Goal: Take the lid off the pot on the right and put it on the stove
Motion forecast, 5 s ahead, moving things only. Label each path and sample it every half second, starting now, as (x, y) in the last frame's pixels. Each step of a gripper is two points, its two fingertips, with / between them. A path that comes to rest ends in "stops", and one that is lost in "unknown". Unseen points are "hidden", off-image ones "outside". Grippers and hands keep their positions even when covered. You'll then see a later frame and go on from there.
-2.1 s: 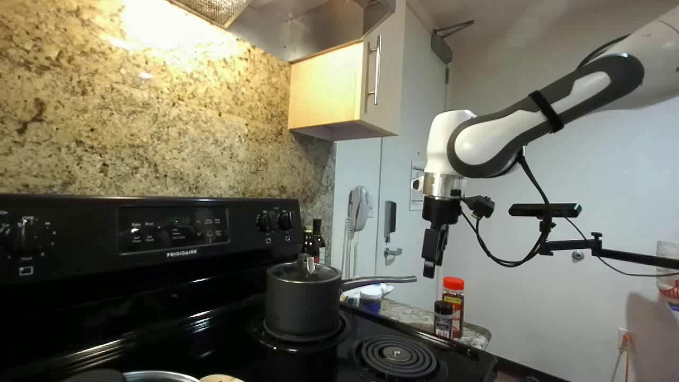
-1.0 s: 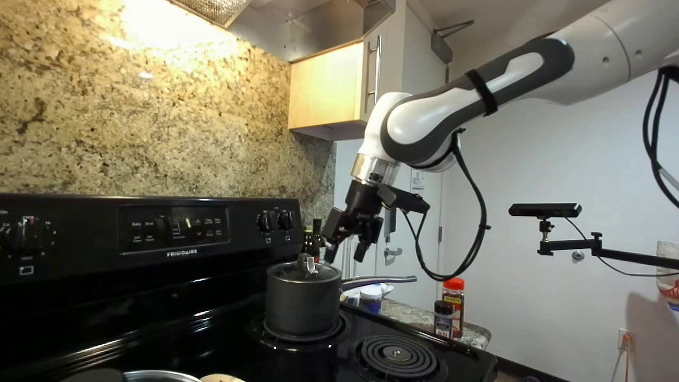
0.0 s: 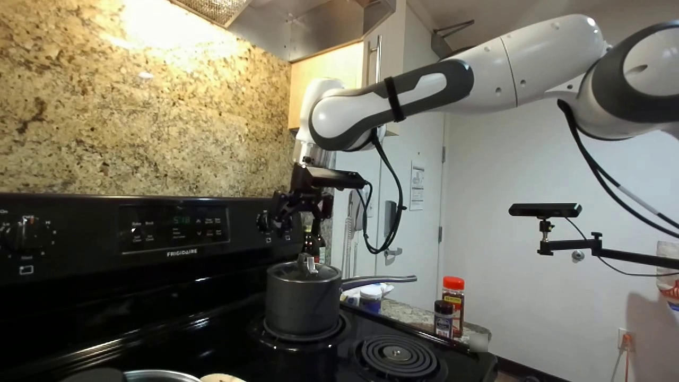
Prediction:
glass pot lid with metal handle: (303, 272) (303, 272) (303, 272) (303, 272) (303, 272) (303, 269) (303, 266) (303, 254) (299, 236) (281, 238) (261, 263)
gripper: (314, 235)/(281, 237) (316, 238)/(284, 240) (321, 243)/(289, 245) (322, 254)/(290, 255) (316, 264)/(294, 265) (310, 265)/(302, 266) (310, 265)/(302, 265) (308, 247)/(301, 248) (309, 228)/(302, 228) (288, 227)/(281, 228) (265, 254)/(258, 256)

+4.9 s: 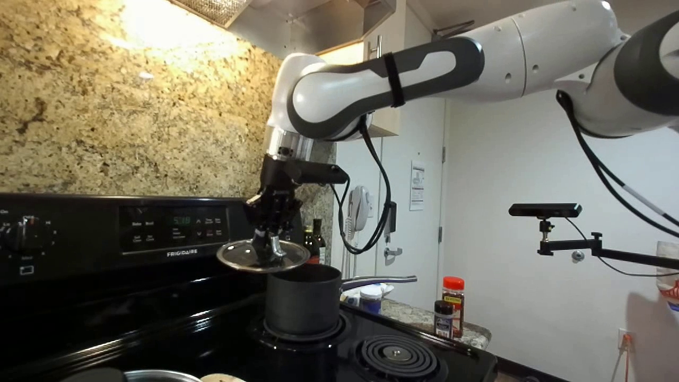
glass pot lid with metal handle: (263, 255) (254, 287) (256, 315) (255, 336) (244, 355) (242, 363) (245, 369) (246, 373) stops
gripper: (270, 245)/(263, 246) (255, 277)/(248, 280) (263, 299)/(257, 304) (263, 325)/(258, 330) (249, 345)/(244, 351) (248, 350)/(243, 355) (248, 360)/(243, 366) (248, 363)/(243, 370) (255, 352)/(238, 370) (259, 304)/(233, 325) (285, 263)/(256, 278)

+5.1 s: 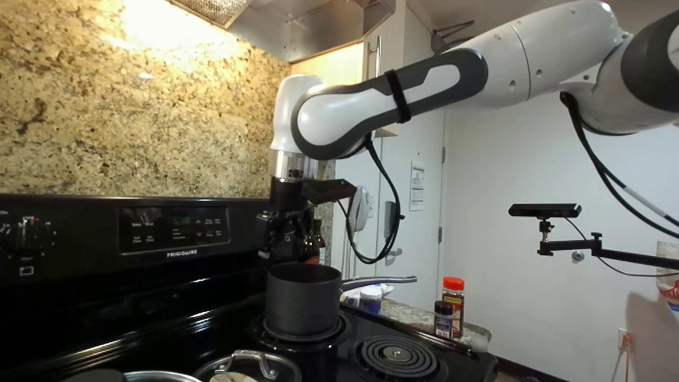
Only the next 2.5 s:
gripper: (297, 255)/(268, 268) (343, 244)/(317, 254) (378, 278)/(352, 288) (410, 308)/(384, 322) (427, 293)/(402, 307) (435, 282)/(413, 296)

